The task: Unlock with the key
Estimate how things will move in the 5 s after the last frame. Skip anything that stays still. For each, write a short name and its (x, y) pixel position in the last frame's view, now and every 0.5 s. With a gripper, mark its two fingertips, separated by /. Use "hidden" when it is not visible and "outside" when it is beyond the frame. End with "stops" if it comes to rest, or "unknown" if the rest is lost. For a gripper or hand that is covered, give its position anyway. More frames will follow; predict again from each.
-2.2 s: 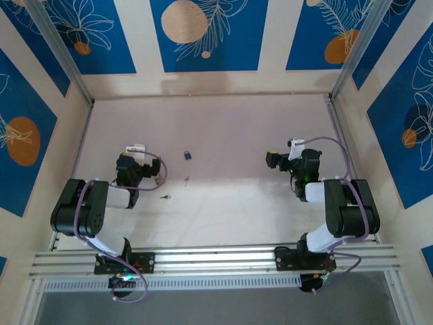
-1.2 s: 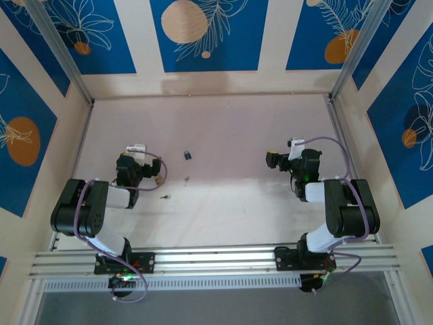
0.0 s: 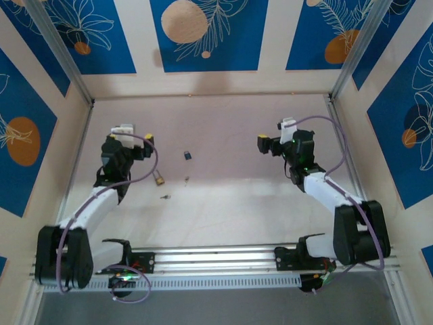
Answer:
brass padlock with long shackle: (158, 178) (158, 178) (158, 178) (158, 178) (159, 181) (159, 182) (160, 182) (161, 182) (162, 181) (163, 179) (189, 186)
robot's left gripper: (122, 134)/(147, 136) (102, 146)/(121, 134) (118, 154)/(137, 142) (143, 177)/(163, 170) (160, 182)/(180, 176) (163, 173)/(183, 169) (154, 175)/(170, 175) (156, 178)/(169, 178) (160, 178)/(168, 178) (160, 178)/(167, 178) (190, 173)/(196, 175)
robot's right gripper: (262, 136)/(285, 131) (279, 121)/(294, 133) (244, 147)/(262, 155) (231, 155)/(251, 161) (232, 157)/(252, 162) (232, 156)/(252, 161) (232, 156)/(252, 161) (233, 156)/(253, 161) (233, 157)/(253, 162) (233, 157)/(253, 162) (243, 159)/(262, 166)

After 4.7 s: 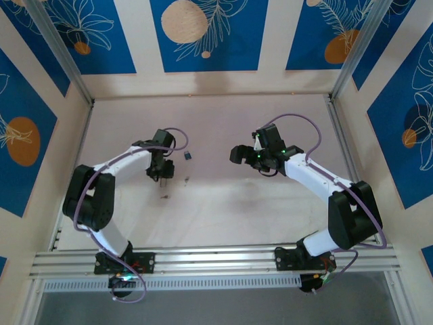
brass padlock with long shackle: (163, 179) (207, 192) (214, 200) stops
robot's left gripper: (162, 175)/(168, 175) (208, 184)/(213, 188) (215, 194)/(221, 201) (207, 178)/(220, 192) (158, 181)/(175, 184) (162, 189)/(176, 190) (162, 194)/(176, 194) (170, 176)/(182, 176) (186, 175)/(187, 175) (186, 177)/(189, 177) (186, 179)/(188, 179)
robot's right gripper: (234, 157)/(253, 162) (257, 158)/(275, 169) (263, 158)/(280, 170) (257, 160)/(275, 171) (246, 159)/(264, 168) (241, 161)/(260, 169) stops

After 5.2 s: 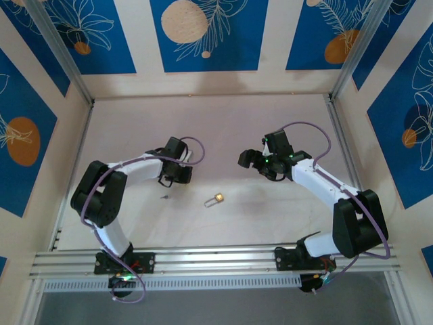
robot's left gripper: (187, 179)/(189, 179) (199, 175)/(200, 175) (228, 179)/(228, 180) (210, 166)/(223, 171) (161, 172)/(185, 173) (156, 172)/(180, 171) (157, 172)/(181, 171) (159, 167)/(182, 166) (175, 159)/(195, 162) (211, 165)/(223, 180) (225, 159)/(232, 171)
robot's right gripper: (242, 162)/(259, 170) (242, 162)/(260, 169) (247, 165)/(264, 172) (252, 170)/(259, 172) (228, 175)/(237, 175) (229, 177)/(235, 178) (231, 177)/(233, 177) (231, 170)/(232, 170) (231, 163)/(232, 163) (234, 157)/(235, 157) (230, 156)/(231, 156)

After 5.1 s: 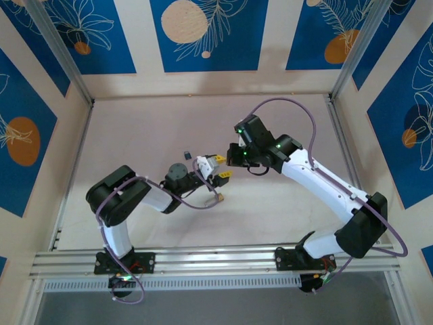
robot's left gripper: (226, 160)/(232, 171) (227, 160)/(232, 168) (230, 164)/(231, 166) (232, 168)/(232, 168) (233, 168)/(233, 168) (232, 155)/(232, 155) (220, 168)/(220, 168) (222, 169)/(222, 169) (225, 166)/(225, 166) stops
robot's right gripper: (230, 157)/(231, 157) (230, 160)/(231, 160) (234, 161)/(235, 161) (238, 162)/(239, 162) (240, 162)/(243, 163) (244, 155)/(257, 158) (235, 156)/(240, 154) (228, 165)/(230, 162) (228, 165)/(229, 163) (229, 163)/(230, 161) (230, 162)/(231, 161)

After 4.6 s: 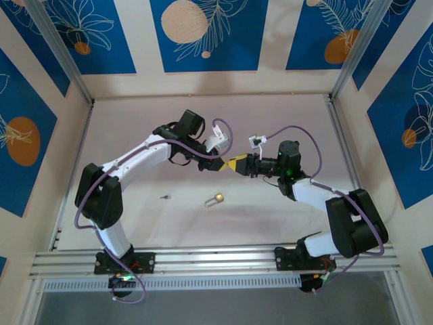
small metal key: (227, 164) (228, 164) (229, 165) (229, 168) (228, 169) (229, 167) (234, 164) (244, 162) (252, 165) (255, 166) (258, 167)
robot's left gripper: (226, 166)/(226, 166) (225, 167)/(225, 167) (225, 167)/(225, 167) (219, 162)/(224, 172) (200, 151)/(214, 168) (212, 149)/(216, 154) (211, 158)/(216, 162) (199, 160)/(207, 166) (211, 187)/(218, 198) (213, 192)/(219, 202) (214, 193)/(220, 202)
robot's right gripper: (229, 162)/(230, 161) (230, 162)/(231, 161) (231, 162)/(231, 162) (231, 164)/(231, 163) (232, 164)/(232, 164) (232, 162)/(232, 162) (235, 160)/(235, 160) (247, 157)/(247, 157) (255, 161)/(255, 161) (263, 163)/(263, 163) (263, 164)/(263, 164)

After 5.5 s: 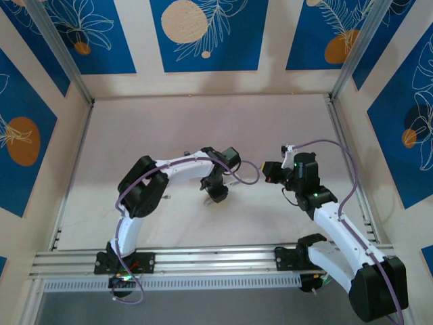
brass padlock with long shackle: (213, 199) (219, 192) (223, 188) hidden hidden hidden hidden hidden hidden hidden hidden
small metal key: (260, 168) (259, 169) (252, 171) (244, 174) (243, 173) (242, 173) (242, 172) (242, 175) (242, 178) stops
robot's left gripper: (214, 194)/(218, 199) (219, 191)/(222, 195) (228, 182)/(230, 186) (234, 178)/(235, 183) (233, 176)/(235, 180) (233, 176)/(235, 181) (232, 175)/(234, 180) (232, 181)/(234, 185) (230, 182)/(232, 187) (231, 179)/(232, 184) (231, 179)/(233, 183)
robot's right gripper: (264, 164)/(264, 164) (263, 165)/(264, 165) (257, 165)/(257, 165) (247, 170)/(247, 170) (246, 170)/(247, 170) (245, 169)/(246, 169) (244, 169)/(244, 169) (244, 170)/(244, 170) (245, 173)/(245, 173) (244, 176)/(244, 176) (245, 172)/(245, 172)

